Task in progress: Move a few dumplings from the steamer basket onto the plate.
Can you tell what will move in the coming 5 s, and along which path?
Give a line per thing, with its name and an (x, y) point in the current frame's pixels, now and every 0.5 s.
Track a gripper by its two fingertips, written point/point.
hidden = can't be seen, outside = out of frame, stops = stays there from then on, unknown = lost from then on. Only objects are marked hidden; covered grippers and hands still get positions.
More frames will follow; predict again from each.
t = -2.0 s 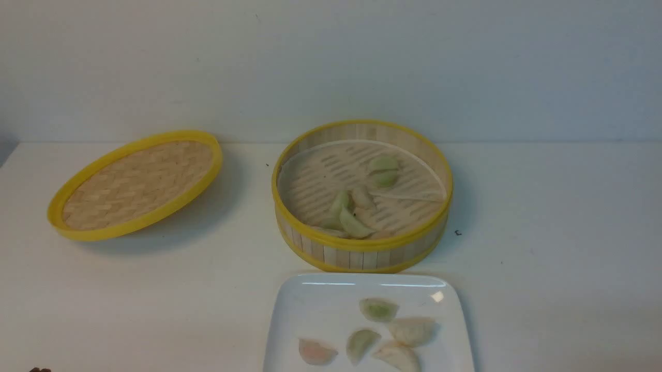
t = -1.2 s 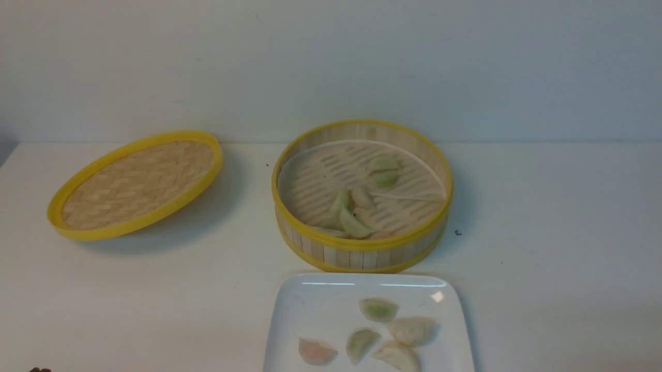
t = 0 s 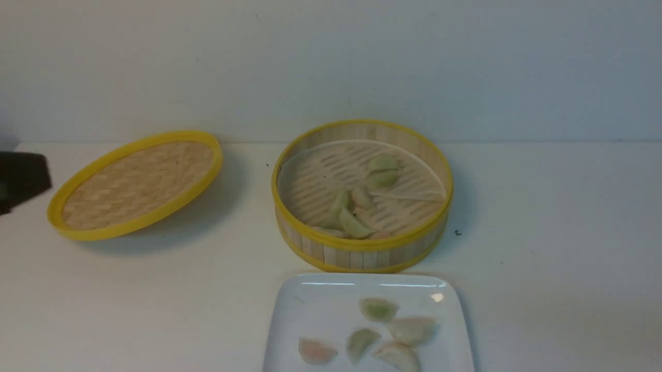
robot's left gripper: (43, 173)/(43, 173) (220, 201)/(220, 201) (326, 188)/(326, 188) (320, 207)/(339, 217) (329, 219)/(336, 223) (341, 176)/(341, 176) (329, 203)/(347, 212) (322, 207)/(344, 218) (334, 217)/(350, 224) (346, 186)/(346, 186) (325, 220)/(332, 225)

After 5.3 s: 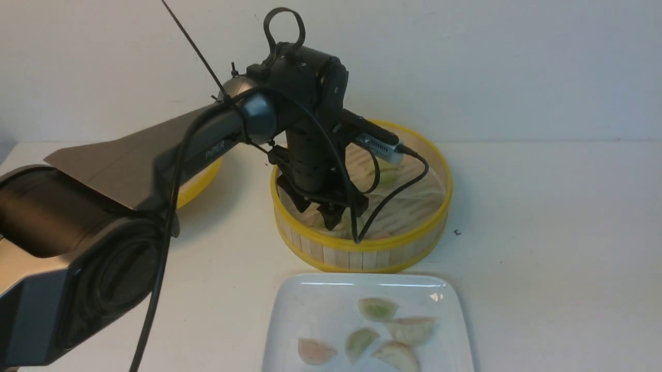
pale green dumpling: (326, 220) (326, 220) (326, 220) (325, 222) (325, 225) (324, 228) (316, 287) (309, 346) hidden hidden hidden
robot's left gripper: (310, 211)/(333, 226) (323, 193)/(349, 207) (318, 207)/(344, 221) (321, 197)/(342, 207) (316, 213)/(336, 224) (323, 229)/(340, 237) (329, 170)/(338, 175) (309, 301)/(321, 306) outside (281, 362)/(282, 363) outside
robot's right gripper: outside outside outside outside outside outside outside outside (573, 183)/(573, 183) (442, 166)/(443, 166) (358, 198)/(388, 190)

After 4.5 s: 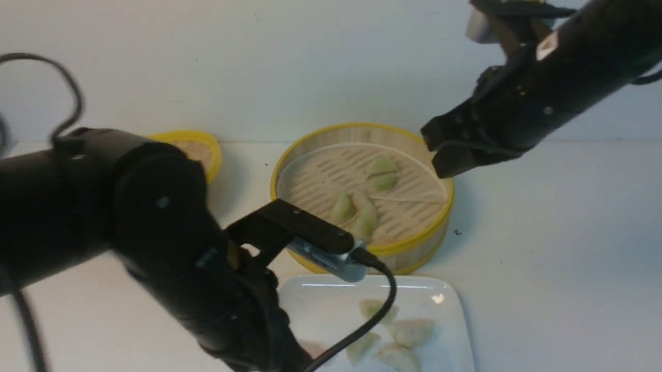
pale green dumpling: (363, 222) (363, 222) (368, 224) (372, 176) hidden hidden hidden hidden hidden hidden hidden
white dumpling: (362, 202) (362, 202) hidden (362, 202) hidden hidden (362, 202) (365, 202) (376, 198) (393, 163) hidden
robot's left gripper: (281, 362)/(282, 363) outside outside outside (62, 366)/(62, 366) outside outside outside outside outside outside
robot's right gripper: (442, 166)/(443, 166) (358, 198)/(388, 190) (353, 232)/(385, 225) (360, 184)/(376, 181) (348, 328)/(367, 316) outside/(367, 355) (358, 169)/(396, 156) (360, 208)/(389, 194) (363, 202)/(376, 196) (364, 129)/(380, 124) outside/(386, 368)

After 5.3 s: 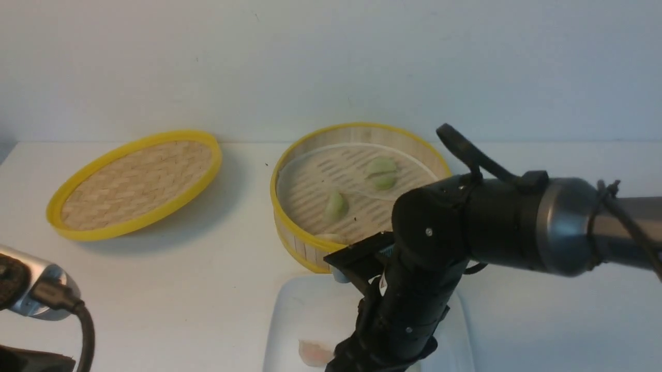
robot's left gripper: outside (64, 365)/(64, 365) (106, 318)/(106, 318) (138, 251)/(138, 251) (78, 237)/(78, 237) (65, 229)/(65, 229) (21, 323)/(21, 323) outside stops
robot's right gripper: outside (377, 252)/(395, 240) outside outside outside outside outside outside outside outside outside

